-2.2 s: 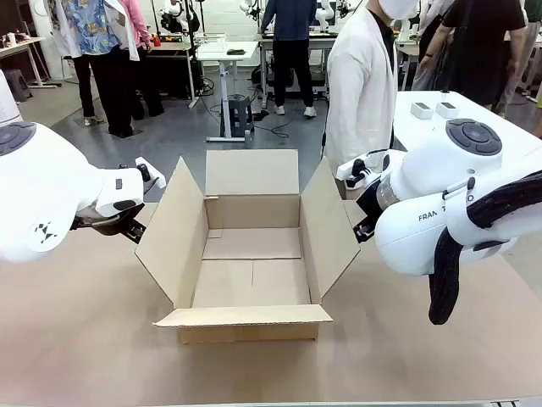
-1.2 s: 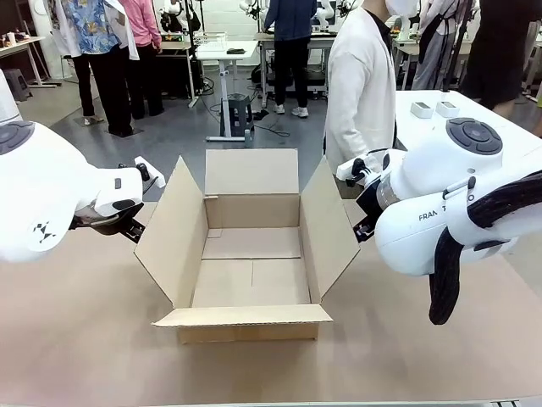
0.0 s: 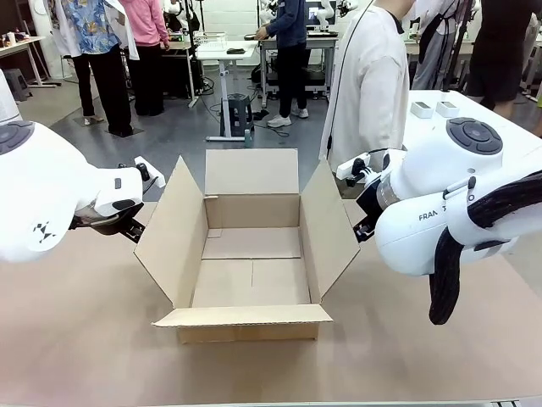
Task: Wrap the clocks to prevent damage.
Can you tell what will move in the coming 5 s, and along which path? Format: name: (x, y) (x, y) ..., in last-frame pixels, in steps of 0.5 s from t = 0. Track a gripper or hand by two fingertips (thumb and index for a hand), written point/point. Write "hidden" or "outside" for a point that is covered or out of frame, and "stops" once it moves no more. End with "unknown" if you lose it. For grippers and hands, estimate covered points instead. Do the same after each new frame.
small white clock: (422, 110) (422, 110) (422, 110) (422, 110) hidden hidden hidden (462, 134) stops
small white clock: (447, 109) (447, 109) hidden (447, 109) hidden hidden hidden (481, 134) stops
hand on the left: outside outside outside outside outside (506, 138)/(510, 142) (531, 150)/(535, 153) outside (509, 145)/(514, 149) (474, 155)/(479, 159) (459, 145)/(463, 149)
hand on the right: outside outside outside outside outside (463, 118)/(471, 118) outside outside (448, 109)/(455, 109) outside (417, 104)/(423, 103)
robot's left gripper: (161, 251)/(133, 233) (134, 238)/(106, 217) (33, 177)/(5, 145) (36, 184)/(8, 152) (3, 135)/(2, 113) outside outside outside outside outside outside
robot's right gripper: (373, 227)/(345, 247) (395, 215)/(365, 236) (473, 168)/(431, 202) (469, 171)/(428, 204) (495, 114)/(474, 136) (540, 103)/(527, 121) outside outside outside outside outside

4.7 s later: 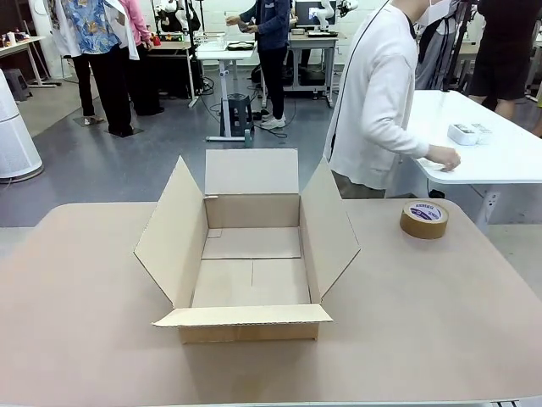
clear bubble wrap sheet: (458, 142) (458, 138) (461, 138) (463, 138) (465, 137) stops
hand on the left: (451, 162)/(456, 165) (464, 134)/(468, 137) (479, 133)/(484, 136) (493, 132)/(500, 135) (478, 122)/(485, 125) (462, 118)/(467, 122) (476, 123)/(486, 127) (475, 126)/(488, 127) (469, 127)/(483, 126) stops
hand on the right: outside (417, 104)/(423, 103) (425, 110)/(433, 109) (434, 115)/(443, 115) (444, 109)/(454, 107) (464, 111)/(475, 108) (454, 117)/(465, 116) (445, 123)/(457, 119) stops
robot's left gripper: outside outside outside outside (87, 88)/(86, 88) (137, 132)/(136, 132) (138, 132)/(137, 132) (142, 134)/(141, 134) (167, 162)/(166, 162) (173, 186)/(172, 186) (174, 198)/(173, 198)
robot's right gripper: outside outside outside (474, 118)/(474, 118) (364, 104)/(364, 104) (356, 139)/(355, 139) (355, 130)/(354, 130) (346, 143)/(346, 143) (324, 180)/(324, 180) (324, 187)/(323, 187) (328, 200)/(327, 200)

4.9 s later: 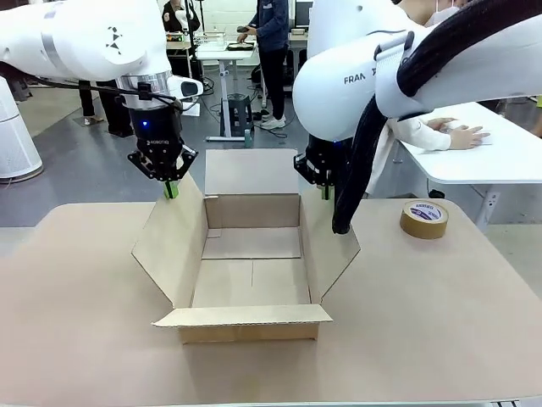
small white clock: (459, 132) hidden hidden hidden hidden hidden hidden (277, 124) (277, 118) (275, 107) (266, 118)
small white clock: (474, 133) (474, 133) hidden hidden hidden hidden hidden (279, 137) (280, 134) (278, 131) (267, 115)
clear bubble wrap sheet: (466, 133) (466, 133) hidden hidden hidden hidden hidden (278, 130) (279, 125) (277, 118) (267, 119)
hand on the left: (467, 127)/(483, 127) (473, 131)/(489, 133) outside outside outside outside (304, 122)/(302, 135) (259, 114)/(254, 129) (257, 109)/(255, 124) (251, 100)/(257, 113) (239, 114)/(251, 130)
hand on the right: (443, 126)/(456, 120) outside outside outside outside outside outside (303, 123)/(303, 136) (296, 112)/(298, 121) (295, 101)/(291, 113) (294, 117)/(283, 130)
robot's left gripper: (174, 196)/(174, 196) (169, 205)/(169, 205) (162, 218)/(162, 218) (163, 227)/(163, 227) (164, 230)/(163, 230) (165, 237)/(164, 237) stops
robot's right gripper: (326, 196)/(325, 196) (342, 208)/(341, 208) (353, 223)/(352, 223) (354, 227)/(354, 227) (356, 229)/(356, 229) (352, 241)/(351, 241) stops

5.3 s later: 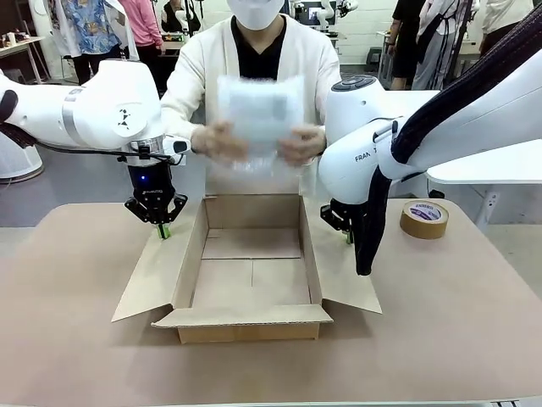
small white clock: (260, 128) (253, 225) (257, 247) stops
small white clock: (260, 103) (252, 248) (256, 270) stops
clear bubble wrap sheet: (260, 120) (252, 243) (256, 267) stops
hand on the left: (232, 126)/(246, 146) (243, 220)/(215, 243) (231, 207)/(215, 221) (206, 165)/(205, 175) outside outside outside (214, 170)/(213, 180) (233, 175)/(226, 184) (238, 187)/(228, 196) (232, 202)/(222, 213)
hand on the right: (293, 131)/(279, 144) (267, 219)/(294, 243) (283, 201)/(301, 218) outside outside outside outside outside (294, 187)/(297, 194) (287, 187)/(287, 194) (274, 187)/(269, 195)
robot's left gripper: (165, 237)/(165, 237) (165, 237)/(165, 237) (165, 237)/(165, 237) (165, 237)/(165, 237) (165, 237)/(165, 237) (157, 221)/(156, 221) (88, 176)/(88, 175) (63, 181)/(63, 181) stops
robot's right gripper: (351, 240)/(351, 240) (351, 240)/(351, 240) (351, 240)/(351, 240) (351, 240)/(351, 240) (351, 240)/(351, 240) (350, 221)/(350, 221) (411, 182)/(411, 182) (458, 193)/(458, 193) (468, 190)/(468, 190) stops

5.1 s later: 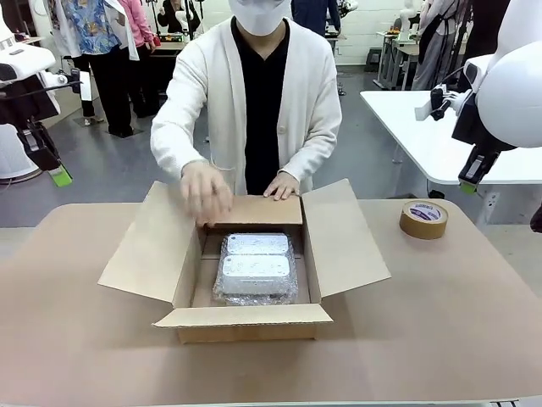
hand on the left: (230, 205)/(221, 216) (232, 293)/(207, 321) (233, 242)/(212, 263) (238, 234)/(218, 256) (238, 237)/(218, 257) (238, 239)/(219, 257) (237, 242)/(219, 258) stops
robot's right gripper: (468, 189)/(468, 189) (468, 189)/(468, 189) (468, 189)/(468, 189) (468, 189)/(468, 189) (468, 189)/(468, 189) (438, 199)/(438, 199) (405, 223)/(405, 223) (405, 236)/(405, 236) (398, 241)/(398, 242) (378, 240)/(378, 240) (366, 243)/(366, 243)

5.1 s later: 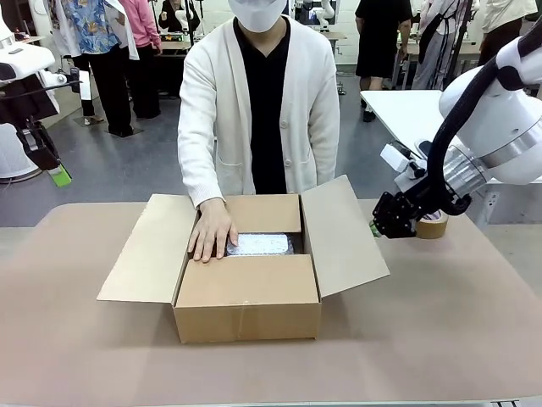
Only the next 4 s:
brown cardboard box: (250, 260) (245, 260) (237, 262) (233, 263) stops
hand on the left: (236, 244)/(219, 258) (236, 244)/(219, 258) (236, 245)/(219, 258) (236, 246)/(219, 258) (236, 247)/(219, 258) (235, 248)/(220, 259) (236, 241)/(221, 253) (235, 179)/(227, 188) outside
robot's right gripper: (363, 240)/(363, 240) (346, 212)/(346, 212) (319, 221)/(319, 221) (302, 222)/(302, 223) (288, 231)/(288, 231) (283, 236)/(283, 237) stops

